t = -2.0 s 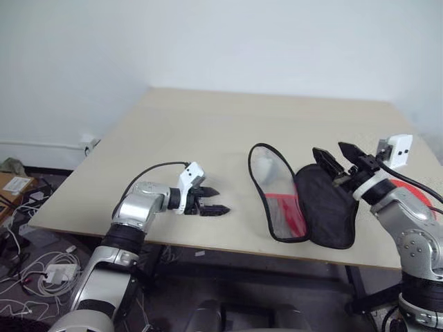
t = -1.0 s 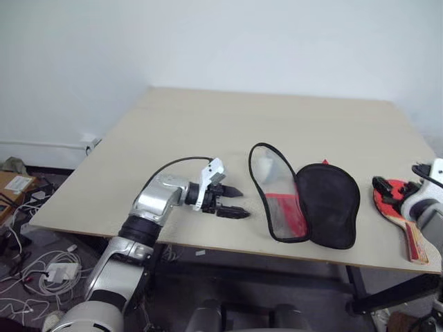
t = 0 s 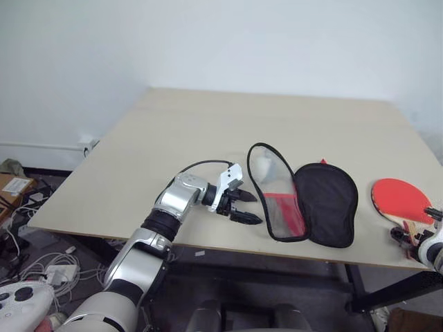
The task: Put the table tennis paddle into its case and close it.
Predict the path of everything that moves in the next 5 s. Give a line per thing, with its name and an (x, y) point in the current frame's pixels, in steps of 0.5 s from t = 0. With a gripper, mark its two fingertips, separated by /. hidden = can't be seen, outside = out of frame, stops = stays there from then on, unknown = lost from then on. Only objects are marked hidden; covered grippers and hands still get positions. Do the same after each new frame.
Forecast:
red table tennis paddle: (405, 213) (403, 211) (334, 163) (322, 180) (320, 194) (323, 194) (325, 196) stops
red and black paddle case: (305, 199) (305, 199) (300, 197) (300, 197) (300, 197) (300, 197) (300, 197) (302, 196) (315, 197) (316, 198) (331, 193)
left gripper: (258, 200)/(263, 221) (257, 198)/(263, 219) (256, 198)/(262, 219) (262, 196)/(266, 218) (264, 196)/(268, 219) (264, 196)/(268, 219) (265, 196)/(269, 219) (269, 194)/(273, 217) (315, 198)/(320, 222) (318, 199)/(322, 223) (327, 179)/(337, 208)
right gripper: (392, 230)/(426, 231) (400, 225)/(413, 224) (334, 185)/(346, 184) (321, 203)/(334, 201) (319, 215)/(332, 213) (319, 214)/(333, 212) (321, 215)/(335, 213) (308, 210)/(338, 207) (377, 124)/(417, 124) (377, 139)/(410, 150) (425, 113)/(442, 124)

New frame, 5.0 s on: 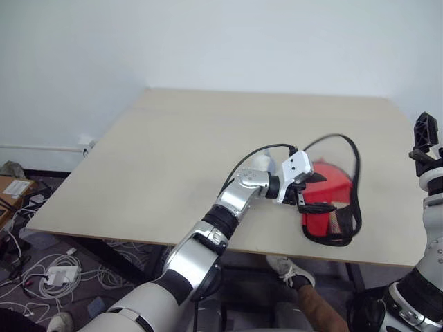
red table tennis paddle: (327, 197) (325, 197) (323, 197) (323, 197) (325, 197) (321, 198) (302, 205) (296, 215) (291, 225) (288, 232) (288, 232)
red and black paddle case: (331, 193) (327, 195) (323, 198) (323, 198) (324, 198) (322, 200) (302, 208) (297, 220) (292, 231) (289, 238) (289, 238)
blue and white plush zipper charm: (262, 167) (262, 167) (262, 167) (262, 167) (263, 168) (262, 168) (256, 167) (253, 177) (250, 187) (247, 192) (242, 189)
left gripper: (327, 179)/(337, 208) (295, 178)/(302, 205) (262, 176)/(266, 201) (252, 182)/(255, 206) (257, 187)/(260, 212) (261, 188)/(263, 214) (262, 185)/(264, 211) (263, 185)/(265, 211) (263, 185)/(265, 210) (260, 182)/(263, 206) (243, 172)/(252, 191)
right gripper: (425, 113)/(442, 124) (371, 151)/(392, 155) (316, 189)/(341, 185) (293, 209)/(318, 203) (299, 213)/(317, 206) (300, 215)/(315, 209) (291, 219)/(303, 214) (290, 218)/(307, 211) (289, 217)/(311, 208) (293, 204)/(317, 195) (282, 194)/(306, 190)

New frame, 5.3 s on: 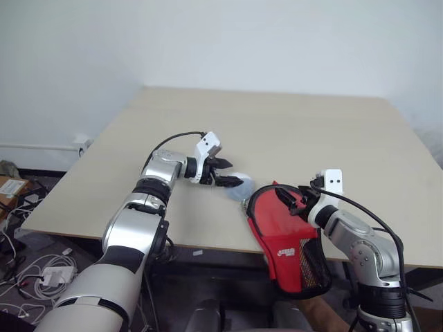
blue and white plush zipper charm: (239, 187) (241, 184) (243, 180) (251, 169) (273, 172) (295, 176) (295, 189) stops
left gripper: (233, 165)/(244, 182) (237, 169)/(246, 181) (241, 171)/(249, 178) (251, 164)/(258, 169) (274, 166)/(282, 174) (297, 169)/(306, 180) (295, 170)/(306, 188) (281, 177)/(285, 195) (279, 191)/(281, 213) (282, 197)/(285, 221) (285, 204)/(290, 228)
right gripper: (276, 188)/(300, 186) (273, 196)/(298, 193) (271, 207)/(295, 201) (272, 214)/(295, 207) (277, 213)/(299, 205) (282, 212)/(304, 204) (292, 203)/(315, 197) (306, 189)/(332, 185) (309, 176)/(336, 173) (303, 182)/(325, 178) (296, 188)/(314, 183)

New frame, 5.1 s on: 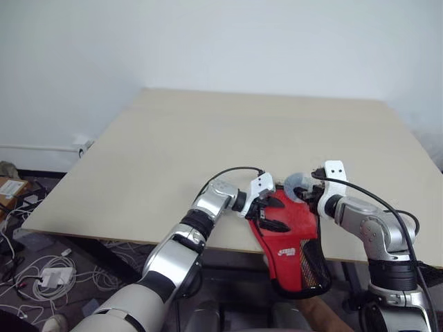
red table tennis paddle: (289, 233) (292, 234) (295, 235) (300, 236) (302, 238) (302, 238) (301, 238) (301, 238) (301, 238) (298, 237) (298, 237)
red and black paddle case: (289, 239) (292, 240) (295, 241) (300, 243) (302, 245) (302, 245) (301, 245) (301, 245) (301, 245) (298, 244) (298, 244)
blue and white plush zipper charm: (298, 187) (330, 186) (355, 208) (375, 244) (376, 294) (355, 324) (321, 320) (297, 288) (293, 268) (291, 264) (291, 265)
left gripper: (285, 205)/(291, 230) (283, 204)/(288, 228) (285, 205)/(287, 231) (289, 209)/(290, 235) (292, 211)/(293, 238) (293, 211)/(294, 238) (292, 211)/(294, 237) (292, 210)/(294, 237) (293, 211)/(294, 237) (287, 205)/(290, 230) (274, 192)/(281, 212)
right gripper: (294, 190)/(311, 184) (325, 193)/(335, 187) (351, 217)/(361, 209) (372, 253)/(384, 244) (375, 305)/(390, 294) (355, 329)/(368, 323) (325, 327)/(336, 319) (303, 304)/(312, 285) (294, 277)/(308, 238) (317, 224)/(343, 210) (315, 209)/(342, 206)

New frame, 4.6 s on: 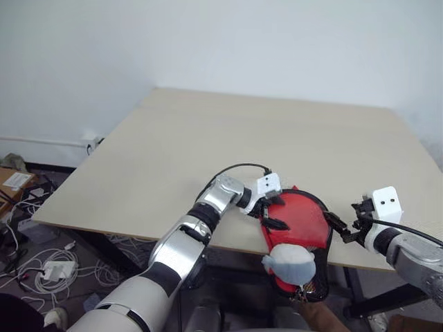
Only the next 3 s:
red table tennis paddle: (297, 237) (298, 237) (295, 232) (299, 208) (321, 189) (316, 189) (316, 189)
red and black paddle case: (297, 243) (298, 244) (295, 239) (299, 214) (319, 195) (314, 194) (314, 194)
blue and white plush zipper charm: (291, 264) (291, 265) (287, 261) (288, 236) (297, 196) (293, 196) (293, 196)
left gripper: (285, 203)/(289, 228) (271, 189)/(279, 207) (271, 185)/(279, 202) (270, 184)/(279, 201) (272, 181)/(281, 197) (261, 176)/(271, 191) (248, 172)/(258, 185)
right gripper: (323, 212)/(352, 205) (314, 209)/(340, 206) (319, 207)/(325, 204) (326, 184)/(331, 181) (348, 174)/(353, 170) (334, 170)/(344, 166) (304, 151)/(325, 151)

